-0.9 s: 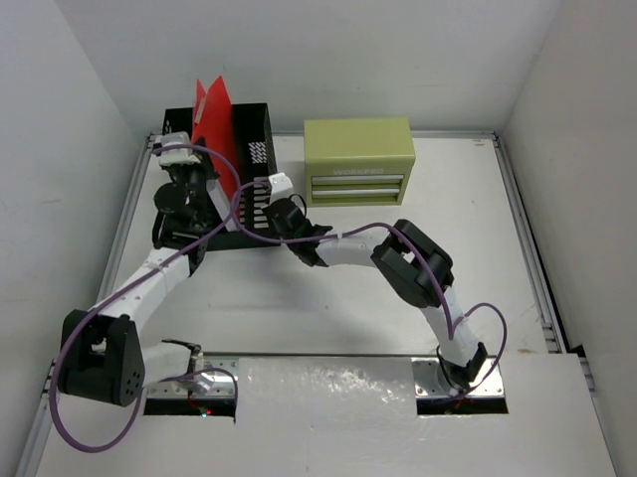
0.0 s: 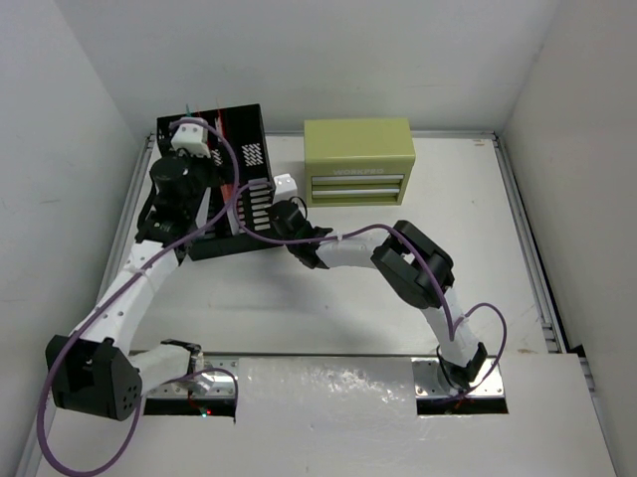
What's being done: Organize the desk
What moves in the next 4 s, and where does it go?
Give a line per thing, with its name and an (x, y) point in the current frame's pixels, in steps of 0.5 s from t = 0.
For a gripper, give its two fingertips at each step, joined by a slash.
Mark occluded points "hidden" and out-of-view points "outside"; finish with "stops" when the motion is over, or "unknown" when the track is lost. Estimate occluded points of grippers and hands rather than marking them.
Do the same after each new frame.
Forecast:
black mesh file organizer: (218, 182) (219, 182) (222, 181) (223, 168) stops
red folder: (226, 167) (228, 169) (233, 167) (234, 151) stops
green folder: (199, 176) (199, 176) (202, 175) (199, 160) stops
robot's left gripper: (198, 149)/(235, 152) (159, 110)/(207, 112) (121, 126)/(169, 123) (119, 134)/(166, 129) (123, 135)/(170, 131) (131, 140)/(177, 138) (125, 191)/(170, 190) (142, 262)/(183, 267) (139, 264)/(181, 269)
robot's right gripper: (274, 213)/(275, 213) (276, 213)/(276, 213) (283, 211)/(284, 211) (279, 201)/(279, 201) (279, 199)/(285, 200) (270, 171)/(293, 171) (361, 206)/(398, 200) (412, 268)/(448, 268) (428, 274)/(463, 283)

